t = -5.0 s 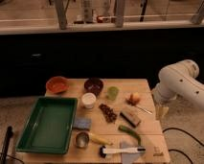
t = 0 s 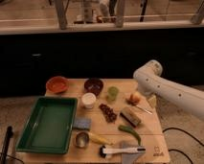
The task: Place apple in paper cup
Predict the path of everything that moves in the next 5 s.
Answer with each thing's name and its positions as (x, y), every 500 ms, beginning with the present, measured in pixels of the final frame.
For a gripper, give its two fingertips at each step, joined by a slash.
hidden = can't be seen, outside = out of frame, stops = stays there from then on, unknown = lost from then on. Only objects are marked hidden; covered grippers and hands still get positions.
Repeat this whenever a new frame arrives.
red-yellow apple: (135, 98) (135, 98) (135, 98) (135, 98) (135, 98) (135, 98) (135, 98) (136, 99) (136, 99) (134, 96) (132, 93)
robot's right gripper: (154, 108)/(139, 92) (153, 106)/(137, 92) (152, 105)/(135, 92) (150, 104)/(133, 93) (149, 103)/(132, 93) (149, 104)/(131, 94) (148, 104)/(131, 94) (143, 103)/(135, 98) (139, 101)/(138, 100) (136, 98)/(134, 97) (133, 95)/(132, 95)

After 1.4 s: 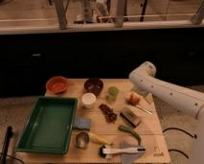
red-yellow apple: (135, 98) (135, 98) (135, 98) (135, 98) (136, 99) (136, 99) (134, 97) (133, 94) (130, 92) (127, 91) (124, 90)
robot's right gripper: (150, 104)/(133, 92) (150, 103)/(132, 93) (149, 104)/(132, 93) (149, 104)/(131, 94) (145, 104)/(134, 97) (139, 101)/(138, 100) (136, 98)/(135, 98) (133, 96)/(132, 95) (130, 93)/(129, 92) (127, 93)/(123, 91) (122, 91)/(120, 91)

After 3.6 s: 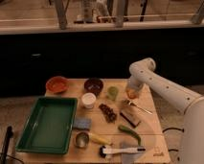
red-yellow apple: (132, 93) (129, 92) (127, 91) (124, 89) (121, 88) (118, 87) (115, 86) (112, 84) (110, 83) (107, 82) (104, 80)
robot's right gripper: (133, 95)/(132, 95) (129, 93)/(128, 92) (127, 93)/(123, 90) (122, 91)/(120, 90) (119, 89)/(118, 89) (116, 87)/(115, 87) (113, 86)/(112, 85) (111, 84)/(110, 83) (109, 82)/(107, 82) (106, 81)/(105, 81) (103, 80)/(101, 80)

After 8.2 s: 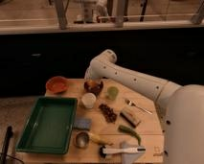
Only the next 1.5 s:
red-yellow apple: (92, 84) (91, 85) (90, 87) (89, 88)
robot's right gripper: (90, 82)/(89, 82) (88, 86)/(87, 85) (86, 88)/(85, 88) (86, 90)/(84, 90)

